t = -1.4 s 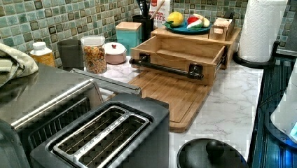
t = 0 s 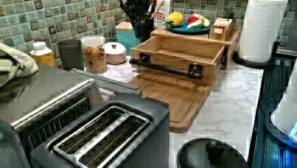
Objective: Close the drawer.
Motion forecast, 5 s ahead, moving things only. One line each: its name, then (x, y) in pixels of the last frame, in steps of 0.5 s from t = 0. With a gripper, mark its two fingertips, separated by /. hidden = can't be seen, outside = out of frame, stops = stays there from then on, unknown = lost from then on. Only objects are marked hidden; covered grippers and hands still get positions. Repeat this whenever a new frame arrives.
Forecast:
wooden drawer with black handle: (177, 59) (177, 59) (177, 59) (177, 59) (177, 59) (181, 56) (185, 52) (189, 49) (194, 45) stops
black robot gripper: (137, 38)/(140, 38) (139, 53)/(141, 54) (140, 69)/(143, 69) (142, 78)/(144, 78) (142, 74)/(145, 75) (150, 68)/(153, 69) (157, 63)/(159, 64) (162, 58)/(165, 58) (168, 52)/(171, 53) stops

